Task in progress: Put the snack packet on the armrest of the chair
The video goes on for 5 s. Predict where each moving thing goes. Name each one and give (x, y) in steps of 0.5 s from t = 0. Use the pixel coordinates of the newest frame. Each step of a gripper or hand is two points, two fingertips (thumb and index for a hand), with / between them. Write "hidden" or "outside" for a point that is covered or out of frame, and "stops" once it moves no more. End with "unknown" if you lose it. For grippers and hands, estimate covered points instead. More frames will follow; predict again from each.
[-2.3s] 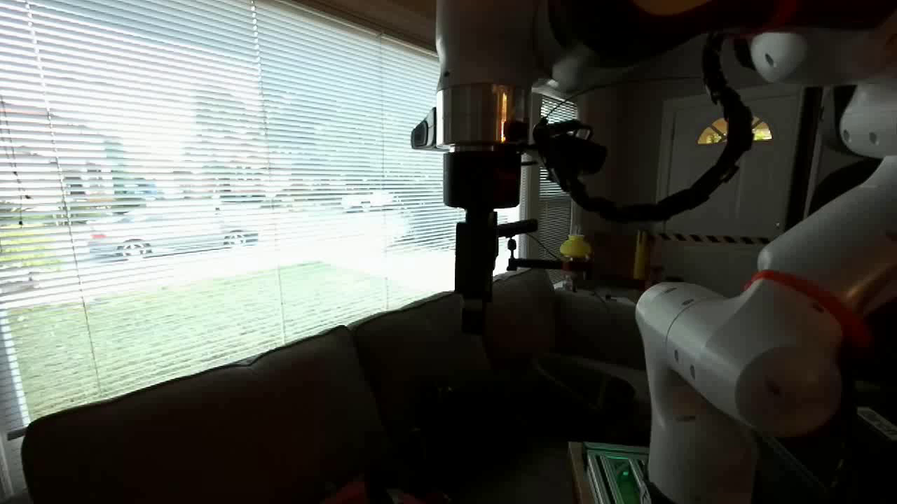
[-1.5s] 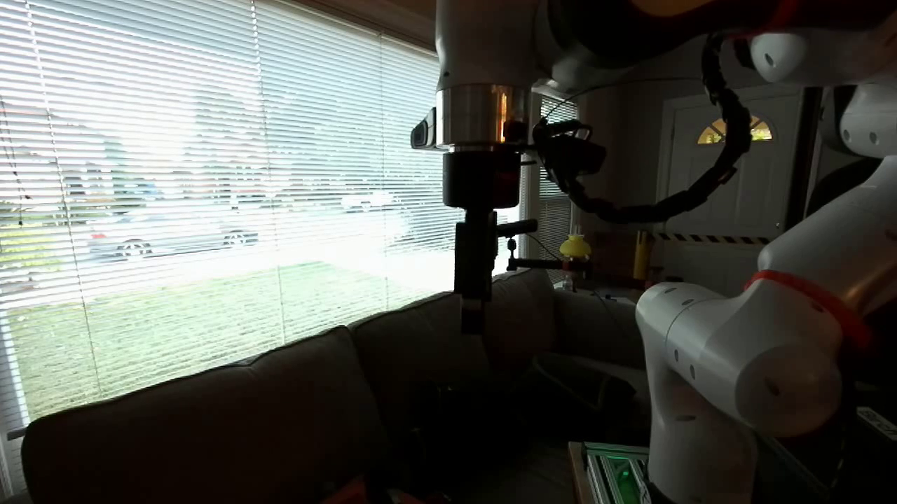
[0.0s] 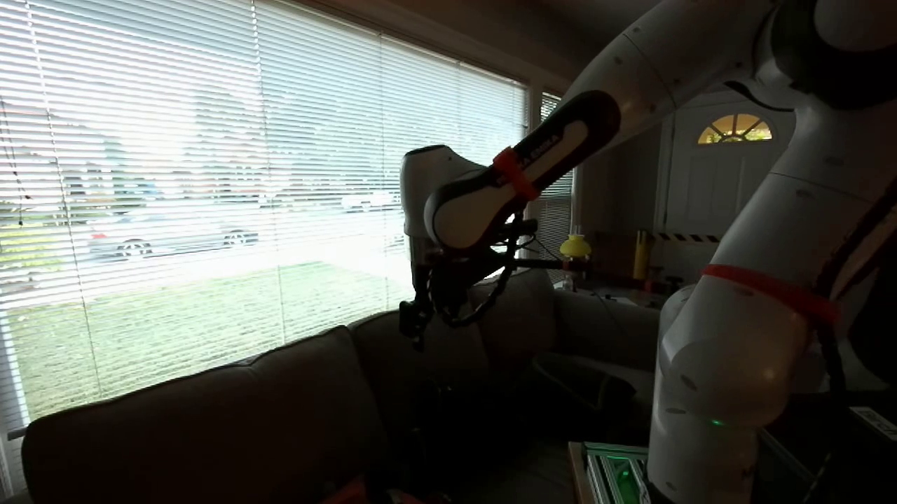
human hand: outside (881, 281)/(872, 291) (830, 286)/(822, 295) (801, 251)/(791, 256) (771, 255)/(761, 263) (813, 270)/(800, 278) (825, 284)/(810, 293) (791, 298)/(779, 307) (762, 309)/(751, 319) (830, 271)/(816, 281) (814, 284)/(800, 294)
gripper: (452, 326)/(421, 348) (450, 326)/(419, 348) (428, 337)/(396, 352) (388, 355)/(358, 363) (378, 356)/(356, 363) (376, 364)/(354, 374) (385, 378)/(360, 396) (399, 398)/(374, 419) (388, 425)/(360, 443) (383, 428)/(354, 445) (367, 444)/(337, 460)

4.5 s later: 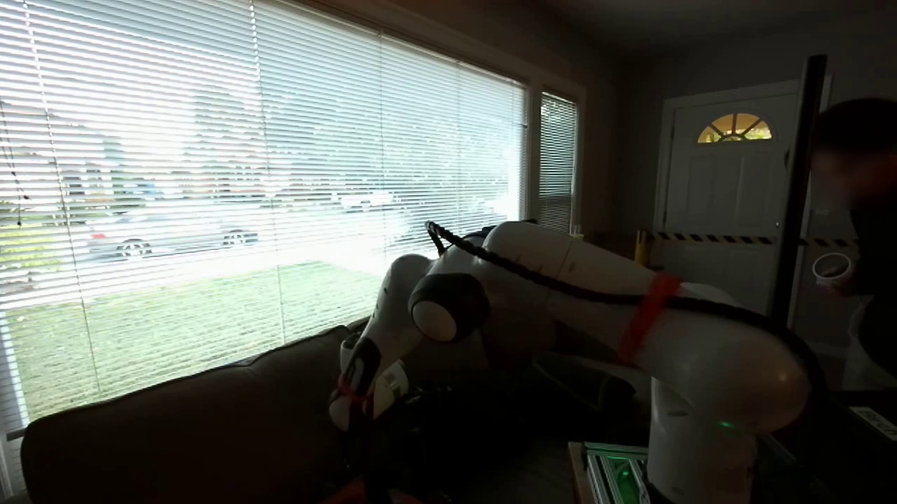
human hand: (831, 270)/(817, 280) (815, 283)/(801, 293) (809, 294)/(795, 305) (803, 305)/(789, 317) (803, 311)/(789, 323) (804, 320)/(789, 331) (801, 321)/(787, 332) (801, 321)/(787, 332) (803, 318)/(789, 329) (819, 286)/(805, 296) (839, 268)/(826, 277)
gripper: (383, 428)/(354, 445) (368, 443)/(338, 459) (369, 450)/(341, 466) (358, 465)/(331, 482) (344, 458)/(317, 476) (347, 470)/(319, 488) (349, 473)/(321, 491) (353, 469)/(326, 487) (355, 467)/(328, 486) (361, 452)/(335, 472) (378, 422)/(354, 444)

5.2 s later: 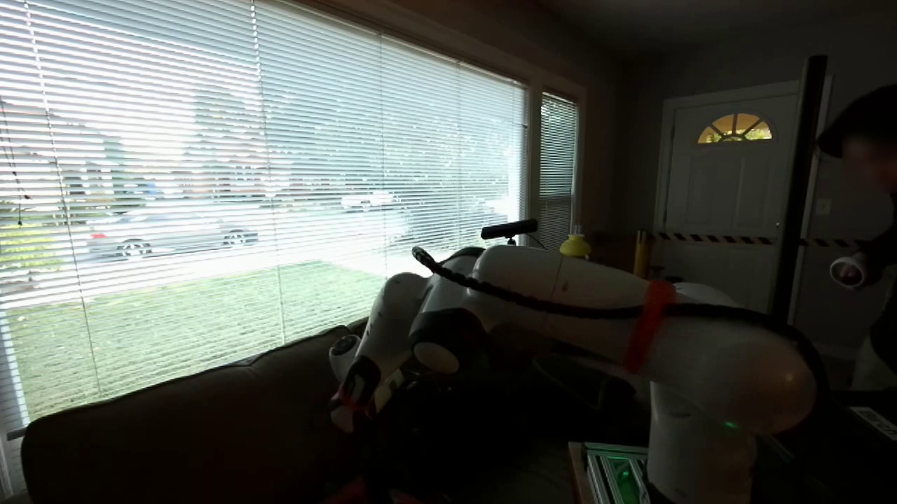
human hand: (846, 269)/(834, 277) (819, 245)/(804, 256) (815, 262)/(800, 273) (813, 282)/(799, 293) (811, 298)/(797, 310) (807, 303)/(793, 317) (809, 307)/(794, 320) (814, 301)/(799, 313) (818, 273)/(803, 285) (802, 250)/(787, 260) (788, 246)/(774, 256)
gripper: (392, 417)/(369, 440) (421, 407)/(401, 432) (427, 409)/(408, 434) (476, 425)/(458, 452) (466, 461)/(442, 485) (462, 465)/(437, 485) (464, 462)/(441, 484) (459, 463)/(435, 484) (449, 457)/(424, 475) stops

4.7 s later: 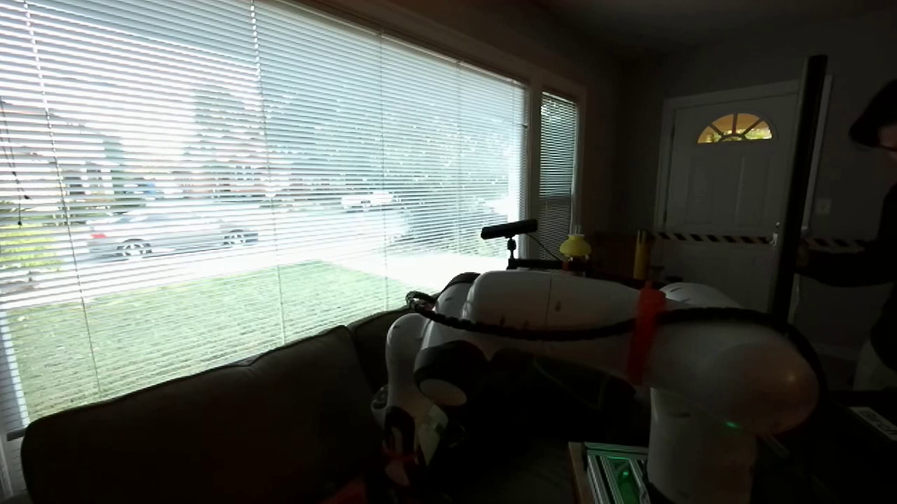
snack packet: hidden hidden hidden hidden hidden hidden hidden hidden (398, 442) (376, 430) (344, 410)
human hand: (789, 242)/(775, 252) (786, 249)/(773, 260) (783, 256)/(770, 267) (780, 263)/(768, 275) (776, 277)/(765, 288) (777, 277)/(766, 288) (782, 268)/(770, 279) (801, 229)/(787, 240) (824, 174)/(809, 186) (828, 144)/(813, 156) (827, 123)/(814, 134)
gripper: (446, 457)/(420, 475) (450, 479)/(421, 492) (457, 491)/(426, 503) (461, 484)/(431, 495) (459, 492)/(429, 503) (455, 497)/outside outside outside (420, 451)/(419, 451) (390, 402)/(390, 402) (352, 394)/(351, 394)

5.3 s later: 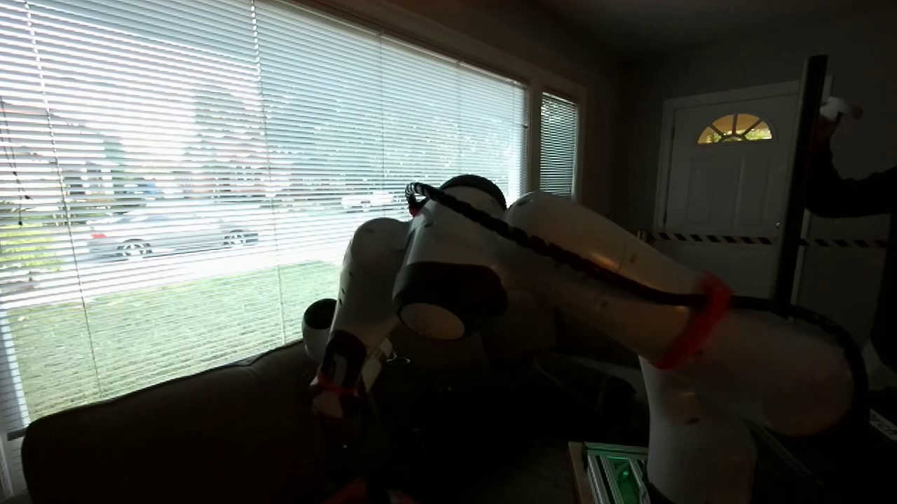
snack packet: (327, 399) (304, 362) (300, 335) (305, 342) (301, 343) (284, 338) (270, 338) (257, 341) (265, 349) stops
human hand: (828, 112)/(816, 122) (832, 95)/(818, 104) (788, 141)/(775, 148) (808, 183)/(794, 193) (813, 208)/(799, 219) (787, 206)/(774, 216) (765, 208)/(753, 219) (757, 215)/(743, 226) (746, 226)/(732, 237) (766, 206)/(752, 215) (827, 196)/(814, 207)
gripper: (331, 381)/(331, 381) (310, 338)/(310, 338) (315, 316)/(314, 316) (324, 332)/(324, 332) (315, 326)/(315, 326) (299, 323)/(298, 323) (289, 314)/(289, 314) (274, 326)/(274, 326) (288, 338)/(288, 338) (301, 340)/(285, 339) (285, 320)/(251, 319)

